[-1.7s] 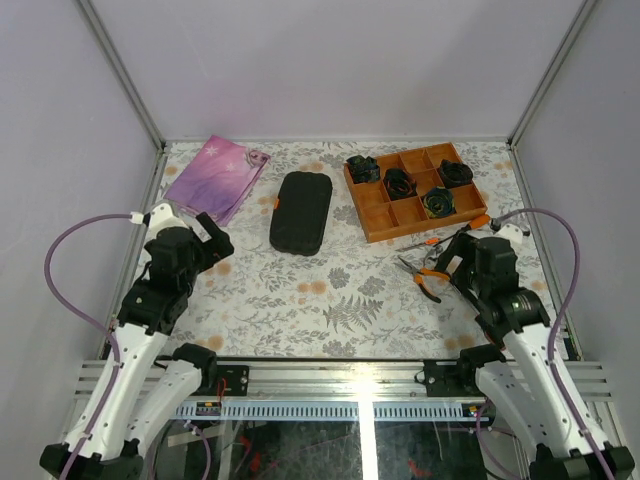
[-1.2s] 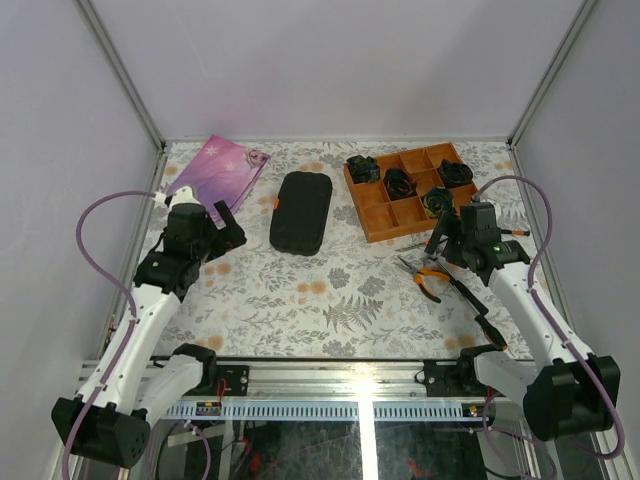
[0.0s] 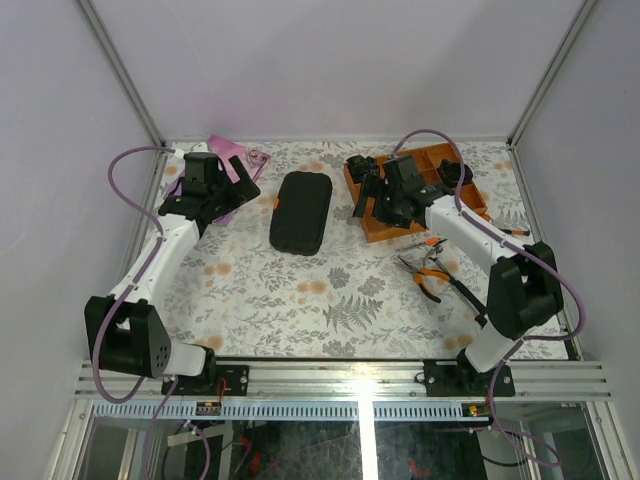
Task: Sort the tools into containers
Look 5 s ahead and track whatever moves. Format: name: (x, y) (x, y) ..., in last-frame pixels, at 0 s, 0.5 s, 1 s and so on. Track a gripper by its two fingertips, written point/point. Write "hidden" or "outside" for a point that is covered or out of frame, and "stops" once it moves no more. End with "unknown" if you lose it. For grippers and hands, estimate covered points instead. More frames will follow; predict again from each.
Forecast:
black tool case: (301, 213) (301, 213) (301, 213) (301, 213) (301, 213) (304, 218) (311, 235) (318, 253) (321, 259) stops
robot's left gripper: (224, 205)/(253, 188) (222, 190)/(250, 173) (246, 194)/(272, 181) (260, 204)/(283, 190) (272, 209)/(297, 197) (275, 220)/(298, 207) (285, 245)/(308, 234) (293, 273)/(318, 264) (274, 272)/(303, 263) (266, 272)/(295, 261) (282, 280)/(308, 269)
robot's right gripper: (355, 215)/(385, 223) (353, 212)/(383, 216) (325, 211)/(353, 216) (308, 203)/(333, 212) (303, 209)/(326, 217) (305, 213)/(327, 219) (313, 232)/(336, 235) (323, 255)/(347, 257) (335, 260)/(363, 259) (349, 256)/(379, 255) (344, 268)/(372, 266)

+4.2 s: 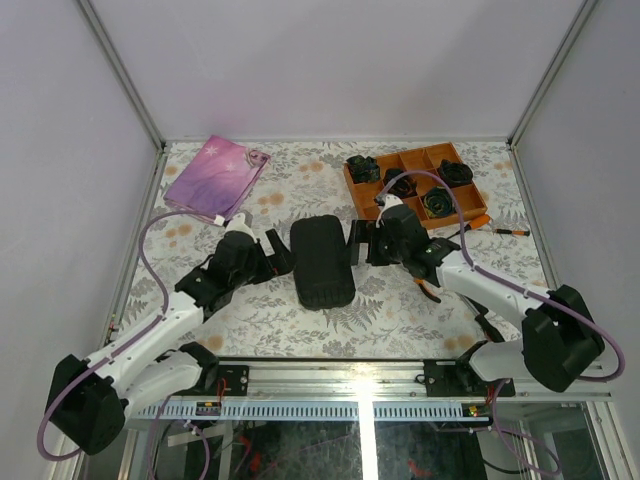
robot's left gripper: (266, 268)/(296, 258) (272, 278)/(299, 267) (283, 282)/(309, 271) (283, 281)/(309, 271) (279, 283)/(305, 273) (276, 279)/(301, 267) (274, 276)/(299, 265) (270, 273)/(296, 263) (279, 272)/(303, 263) (275, 275)/(294, 260) (289, 270)/(302, 255)
robot's right gripper: (342, 255)/(371, 254) (349, 262)/(378, 261) (341, 275)/(367, 273) (329, 260)/(355, 259) (325, 256)/(348, 257) (330, 254)/(347, 257) (332, 254)/(347, 258) (332, 255)/(347, 258) (336, 256)/(349, 259) (342, 256)/(353, 260) (344, 255)/(355, 259)

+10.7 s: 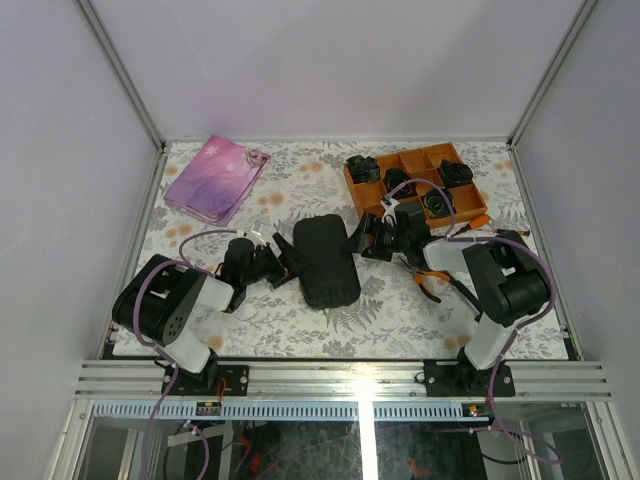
robot's left gripper: (300, 269)/(313, 255) (300, 269)/(313, 255) (296, 266)/(309, 252) (297, 269)/(310, 253) (301, 269)/(312, 253) (299, 268)/(308, 255) (296, 268)/(307, 256) (296, 268)/(309, 253) (294, 263)/(308, 249) (285, 260)/(302, 248) (281, 261)/(300, 248)
robot's right gripper: (341, 248)/(360, 254) (341, 246)/(351, 249) (342, 246)/(350, 249) (344, 246)/(352, 249) (345, 246)/(352, 250) (345, 246)/(352, 249) (345, 246)/(352, 249) (345, 247)/(362, 254) (359, 238)/(384, 242) (372, 228)/(401, 227) (366, 229)/(392, 228)

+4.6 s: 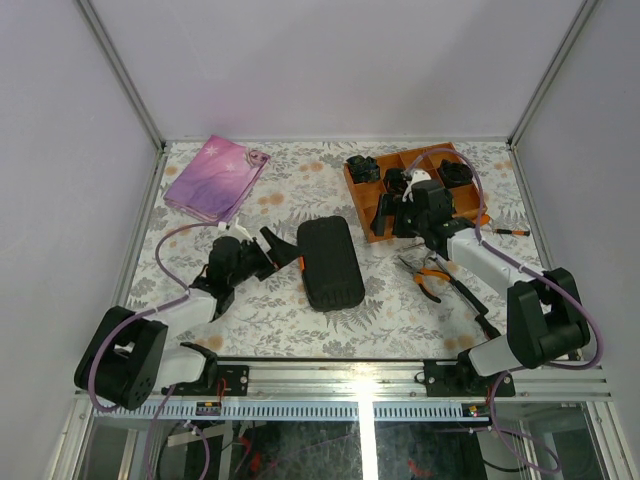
robot's left gripper: (284, 260)/(302, 248) (281, 261)/(300, 248) (280, 260)/(299, 248) (280, 260)/(299, 248) (280, 262)/(299, 249) (282, 263)/(300, 249) (286, 262)/(302, 248) (293, 268)/(306, 252) (300, 267)/(310, 251) stops
robot's right gripper: (372, 226)/(401, 226) (365, 228)/(392, 227) (365, 228)/(391, 227) (347, 243)/(370, 244) (335, 255)/(355, 255) (337, 252)/(351, 253) (343, 251)/(355, 253) stops

